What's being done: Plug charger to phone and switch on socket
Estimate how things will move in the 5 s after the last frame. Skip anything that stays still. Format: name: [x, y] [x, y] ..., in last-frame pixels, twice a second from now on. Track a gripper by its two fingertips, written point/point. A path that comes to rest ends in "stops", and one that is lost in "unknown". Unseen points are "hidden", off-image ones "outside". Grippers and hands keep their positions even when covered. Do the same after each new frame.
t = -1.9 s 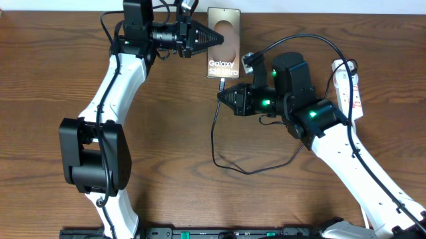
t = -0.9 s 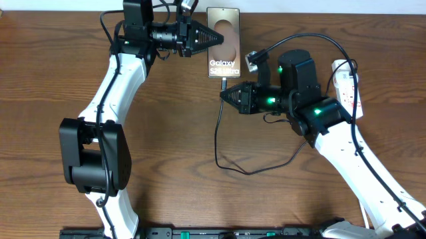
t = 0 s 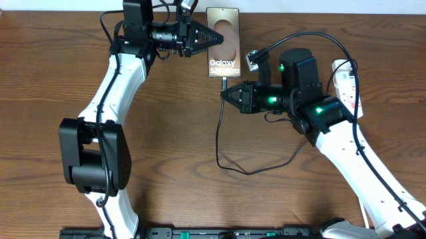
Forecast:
Galaxy smartphone: [224, 42] [226, 42] [226, 42] [226, 42] [227, 43] [226, 52] [222, 81] [219, 95] [211, 94] [217, 96] [220, 103]
black charging cable plug: [224, 83] [225, 83] [227, 82] [228, 82] [228, 84] [226, 92] [225, 114] [223, 126] [214, 126] [216, 130] [218, 136]
robot's left gripper: [225, 42]/[225, 41] [228, 43]/[228, 42] [228, 42]/[228, 42] [228, 42]/[228, 41] [228, 43]/[228, 42] [227, 53]/[227, 53] [221, 83]/[221, 83] [224, 87]/[225, 87] [210, 94]/[210, 94] [218, 95]/[219, 95] [221, 102]/[222, 102]
robot's right gripper: [222, 93]/[222, 93] [222, 94]/[222, 94] [226, 91]/[226, 91] [223, 92]/[227, 91] [218, 95]/[238, 92] [251, 93]/[273, 100] [279, 97]/[303, 107] [279, 98]/[303, 106] [280, 98]/[304, 106] [280, 100]/[304, 109] [280, 101]/[304, 110]

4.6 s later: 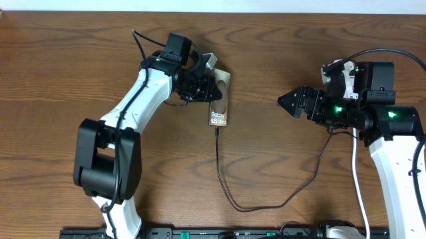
Galaxy smartphone: [220, 98] [220, 104] [219, 108] [218, 110] [214, 111] [213, 112] [212, 113] [200, 110] stops
black charging cable plug: [217, 131] [218, 137] [218, 139] [216, 140] [212, 141] [211, 141] [212, 142] [206, 138] stops
robot's left gripper: [221, 96]/[222, 96] [221, 103]/[222, 103] [220, 106]/[221, 106] [218, 108]/[219, 107] [210, 110]/[215, 109] [207, 111]/[214, 110] [202, 111]/[212, 111] [191, 108]/[206, 108] [176, 101]/[195, 102] [139, 89]/[175, 89] [128, 109]/[166, 110]
robot's right gripper: [279, 100]/[304, 109] [280, 101]/[304, 110] [280, 101]/[305, 110] [280, 102]/[305, 111] [280, 102]/[305, 111] [280, 105]/[306, 113] [282, 107]/[309, 116] [284, 109]/[311, 118] [286, 111]/[314, 120] [312, 102]/[341, 118] [353, 83]/[384, 105]

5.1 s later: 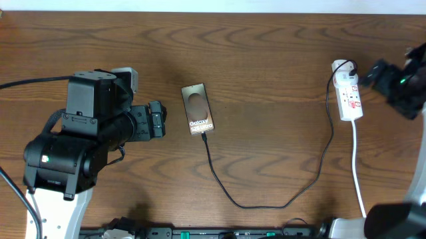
robot's right gripper: [365, 79]/[396, 102] [391, 85]/[417, 112] [368, 88]/[387, 113] [363, 88]/[379, 114] [360, 85]/[374, 111] [358, 87]/[372, 112] [357, 89]/[371, 115] [358, 86]/[370, 113] [362, 86]/[373, 114] [357, 88]/[370, 114] [361, 89]/[373, 116]

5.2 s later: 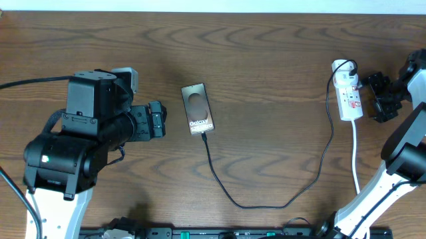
robot's right gripper: [361, 89]/[373, 115] [360, 88]/[373, 114] [359, 87]/[372, 113] [358, 87]/[371, 113] [358, 87]/[371, 113] [357, 87]/[372, 113] [356, 87]/[371, 112] [356, 87]/[371, 112] [355, 88]/[371, 112] [353, 89]/[370, 113] [367, 72]/[392, 100]

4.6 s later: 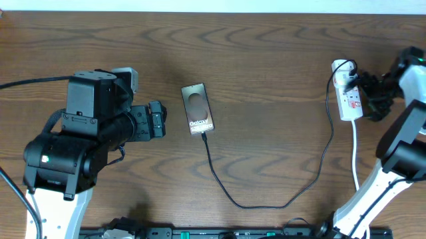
robot's right gripper: [346, 91]/[364, 114] [372, 73]/[399, 101] [371, 116]/[406, 144] [357, 159]/[392, 188] [356, 161]/[394, 189] [335, 155]/[374, 165] [317, 140]/[355, 142] [306, 135]/[343, 133] [307, 136]/[344, 134] stops

